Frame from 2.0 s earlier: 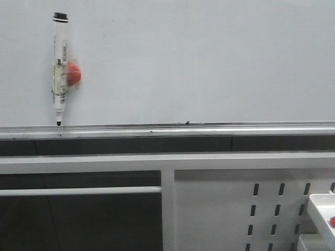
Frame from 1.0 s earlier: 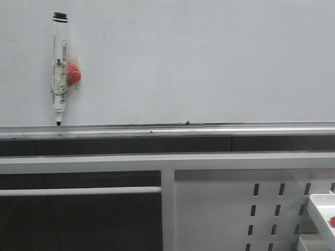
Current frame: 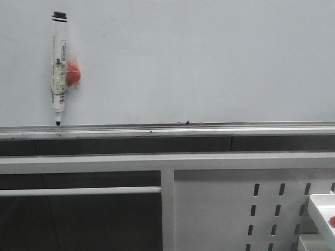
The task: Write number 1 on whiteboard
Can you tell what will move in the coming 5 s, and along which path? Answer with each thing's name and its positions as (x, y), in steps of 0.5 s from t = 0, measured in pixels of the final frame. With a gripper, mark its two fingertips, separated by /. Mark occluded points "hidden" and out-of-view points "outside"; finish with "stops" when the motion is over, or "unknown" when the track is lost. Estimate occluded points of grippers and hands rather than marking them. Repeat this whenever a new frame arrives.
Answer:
white marker with taped red magnet: (61, 69) (61, 69) (61, 69) (61, 69) (61, 69) (61, 69) (77, 61) (138, 28) (159, 8) (158, 11) (155, 24)
left gripper: outside outside (29, 58)/(3, 61) (59, 71)/(30, 77) (85, 88)/(54, 98) (94, 88)/(65, 101) (109, 83)/(90, 87) (149, 70)/(134, 69) (165, 57)/(151, 55) (163, 60)/(149, 57) (158, 71)/(145, 68)

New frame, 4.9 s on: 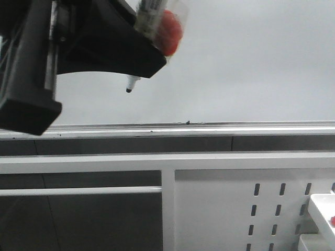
white marker with taped red magnet: (155, 21) (155, 38) hidden hidden hidden (187, 3) (187, 3) (194, 49) (168, 57) (121, 18) hidden
left gripper: (159, 68)/(146, 65) (156, 84)/(142, 79) outside outside outside outside outside outside outside outside outside
right gripper: outside (171, 4)/(164, 1) outside outside outside outside outside outside (209, 110)/(193, 73) outside outside

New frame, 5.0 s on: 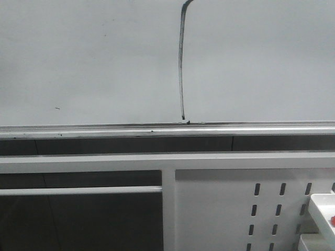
white marker with taped red magnet: hidden hidden hidden hidden hidden hidden hidden (43, 9) (87, 6) (105, 5) (98, 7)
left gripper: outside outside outside outside outside outside outside (52, 31)/(36, 34) (96, 26)/(78, 28) (113, 24)/(96, 25) (106, 26)/(90, 28)

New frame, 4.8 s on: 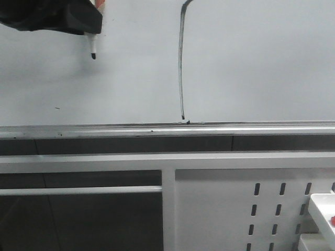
white marker with taped red magnet: (93, 6) (107, 8) (121, 10) (117, 10) (115, 10) (112, 10) (104, 9) stops
left gripper: (100, 24)/(84, 26) (116, 28)/(99, 30) (131, 32)/(115, 34) (127, 32)/(112, 35) (124, 32)/(109, 36) (125, 30)/(108, 35) (129, 27)/(98, 38) (132, 37)/(84, 51) outside outside outside

